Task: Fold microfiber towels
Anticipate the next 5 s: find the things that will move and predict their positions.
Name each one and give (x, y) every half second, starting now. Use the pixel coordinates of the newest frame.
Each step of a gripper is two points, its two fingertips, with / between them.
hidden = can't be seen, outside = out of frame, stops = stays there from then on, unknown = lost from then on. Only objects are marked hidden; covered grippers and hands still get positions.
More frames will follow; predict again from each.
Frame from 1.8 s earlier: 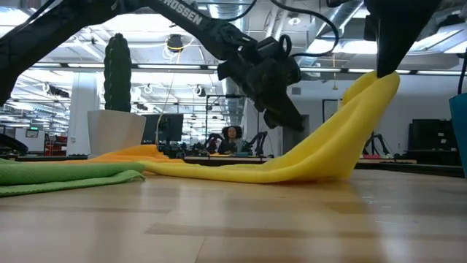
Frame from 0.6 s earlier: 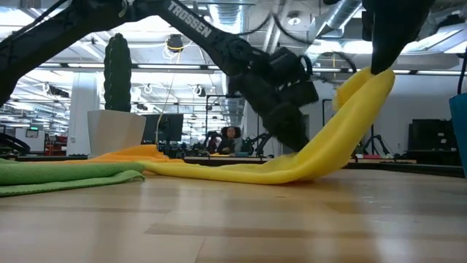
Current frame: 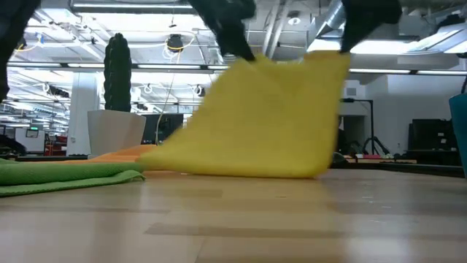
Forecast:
yellow microfiber towel: (266, 124) (260, 100) (258, 101) (263, 125) (262, 138) (260, 147) (261, 156) (271, 167) stops
robot's left gripper: (252, 60)/(252, 60) (227, 28)/(227, 28) (221, 46)/(221, 46) (193, 96)/(193, 96) (196, 97)/(196, 97) (208, 125)/(208, 125) (211, 133)/(212, 133) (208, 126)/(214, 125) (223, 117)/(218, 114) (234, 138)/(227, 139) (237, 150)/(229, 150)
robot's right gripper: (341, 54)/(341, 55) (319, 36)/(319, 36) (322, 49)/(322, 49) (337, 73)/(337, 73) (346, 115)/(346, 115) (341, 131)/(341, 131) (337, 150)/(338, 149) (333, 142)/(341, 141) (331, 133)/(332, 132) stops

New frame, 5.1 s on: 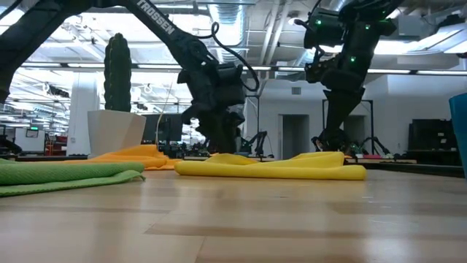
yellow microfiber towel: (271, 167) (271, 167) (265, 166) (259, 165) (258, 166) (258, 166) (258, 166) (258, 163) (258, 161) (259, 152) (263, 133)
robot's left gripper: (234, 152)/(226, 152) (227, 157)/(221, 157) (219, 152)/(219, 152) (227, 150)/(227, 151) (226, 145)/(222, 148) (195, 118)/(190, 103) (181, 149)/(162, 148) (185, 175)/(172, 179) (182, 180)/(180, 181) (181, 105)/(181, 105) (205, 89)/(205, 89)
robot's right gripper: (328, 131)/(331, 131) (326, 130)/(329, 131) (326, 130)/(328, 131) (326, 130)/(328, 131) (305, 122)/(309, 123) (321, 120)/(317, 123) (331, 163)/(326, 160) (338, 165)/(333, 162) (349, 188)/(347, 187) (331, 99)/(331, 99) (325, 84)/(325, 84)

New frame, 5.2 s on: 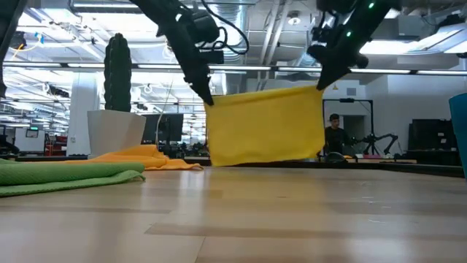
yellow microfiber towel: (265, 126) (259, 140) (254, 153) (248, 167) (248, 167) (250, 169) stops
robot's left gripper: (209, 105)/(209, 105) (188, 135)/(188, 135) (157, 163)/(156, 163) (174, 135)/(164, 130) (249, 125)/(247, 123) (243, 180)/(242, 180) (245, 180)/(244, 180) (249, 173)/(249, 174) (233, 138)/(234, 137) (204, 168)/(204, 168) (215, 120)/(215, 120)
robot's right gripper: (320, 92)/(320, 92) (322, 112)/(322, 112) (342, 154)/(340, 152) (323, 109)/(325, 109) (291, 136)/(296, 137) (293, 170)/(297, 170) (289, 140)/(293, 141) (311, 175)/(314, 176) (310, 174)/(312, 175) (305, 164)/(308, 165) (294, 136)/(295, 140)

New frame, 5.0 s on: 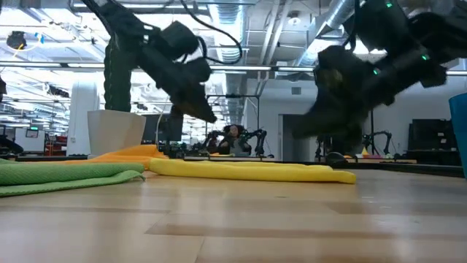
yellow microfiber towel: (250, 171) (250, 171) (250, 171) (254, 171) (265, 169) (265, 169) (270, 169) stops
robot's left gripper: (215, 120)/(215, 120) (177, 170)/(177, 170) (176, 173)/(176, 173) (183, 170)/(183, 170) (218, 129)/(218, 129) (256, 118)/(256, 118) (270, 138)/(270, 138) (285, 137)/(285, 137) (290, 168)/(290, 168) (289, 172)/(289, 172) (289, 173)/(289, 173)
robot's right gripper: (294, 136)/(295, 140) (308, 178)/(310, 181) (274, 131)/(275, 135) (293, 182)/(295, 183) (293, 144)/(296, 145) (343, 161)/(346, 161) (350, 159)/(353, 160) (359, 160)/(360, 160) (371, 178)/(367, 176) (371, 170)/(369, 170) (353, 166)/(345, 164)

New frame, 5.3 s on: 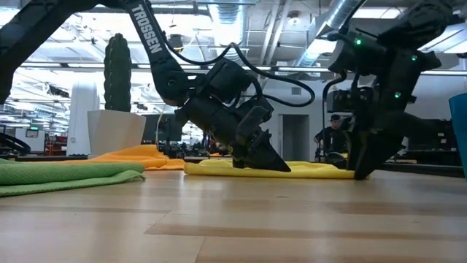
yellow microfiber towel: (274, 169) (277, 168) (271, 165) (267, 166) (265, 167) (260, 166) (254, 166) (249, 167) (243, 167) stops
robot's left gripper: (289, 173)/(289, 173) (289, 173)/(289, 173) (288, 175)/(288, 175) (285, 133)/(285, 133) (295, 164)/(295, 164) (302, 174)/(302, 174) (301, 175)/(301, 175) (287, 167)/(287, 167) (262, 156)/(262, 156) (255, 172)/(255, 172) (255, 142)/(255, 142)
robot's right gripper: (363, 187)/(354, 182) (348, 167)/(346, 167) (318, 149)/(317, 148) (336, 157)/(335, 157) (335, 156)/(334, 156) (313, 144)/(312, 144) (297, 153)/(295, 152) (287, 159)/(285, 158) (281, 159)/(279, 158) (280, 174)/(278, 173) (278, 166)/(273, 163)

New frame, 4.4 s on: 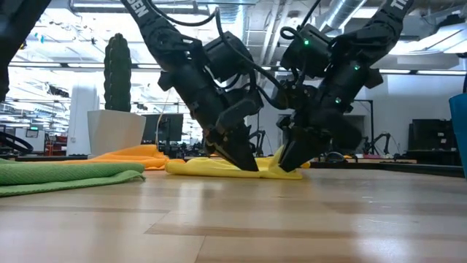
yellow microfiber towel: (242, 167) (242, 167) (248, 164) (251, 163) (248, 166) (253, 163) (255, 162) (253, 162) (249, 163) stops
robot's left gripper: (255, 175)/(255, 175) (254, 149)/(254, 149) (256, 137)/(256, 137) (254, 135)/(254, 135) (249, 139)/(249, 139) (250, 139)/(250, 139) (248, 140)/(248, 140) (247, 141)/(247, 141) (247, 141)/(247, 141) (257, 133)/(257, 133) (259, 133)/(259, 133)
robot's right gripper: (280, 174)/(278, 173) (277, 162)/(272, 160) (279, 166)/(272, 162) (281, 137)/(275, 136) (273, 148)/(265, 147) (278, 125)/(271, 127) (331, 123)/(322, 127) (316, 161)/(312, 160) (288, 152)/(285, 150) (266, 134)/(264, 132) (322, 147)/(319, 147)

